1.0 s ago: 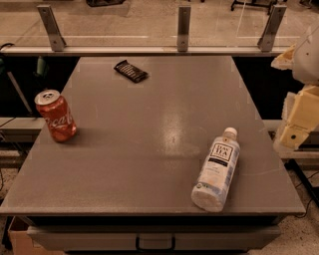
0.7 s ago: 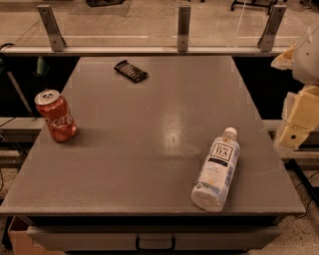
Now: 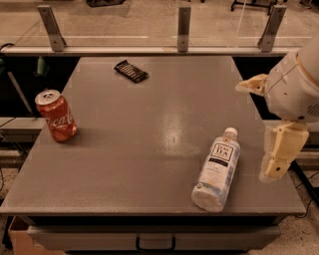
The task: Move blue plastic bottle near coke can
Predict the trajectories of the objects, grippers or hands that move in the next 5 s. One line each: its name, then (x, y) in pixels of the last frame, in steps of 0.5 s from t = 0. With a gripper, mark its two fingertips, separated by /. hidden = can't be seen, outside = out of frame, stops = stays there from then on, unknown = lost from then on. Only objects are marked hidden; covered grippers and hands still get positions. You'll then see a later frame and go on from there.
clear plastic tea bottle: (217, 172) (217, 172) (217, 172) (216, 172) (212, 167) (214, 152) (231, 124) (239, 107) (230, 100) (191, 88) (154, 87)
robot gripper: (237, 88)/(265, 180) (208, 113)/(255, 202) (191, 131)/(243, 204) (185, 151)/(233, 202) (188, 158)/(223, 193) (195, 147)/(218, 175) (211, 119)/(232, 146) (221, 100)/(238, 128) (211, 93)/(229, 121) (175, 81)/(191, 108) (140, 81)/(155, 105)

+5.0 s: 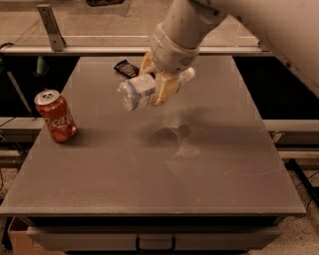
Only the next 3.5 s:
clear plastic tea bottle: (154, 87) (134, 92) (114, 97) (112, 101) (110, 105) (107, 108) (105, 111) (105, 111)
robot gripper: (140, 81)/(155, 105) (120, 86)/(136, 109) (101, 91)/(117, 113) (99, 95)/(114, 117) (100, 89)/(118, 121) (101, 79)/(126, 123) (103, 69)/(134, 126) (130, 36)/(156, 111)

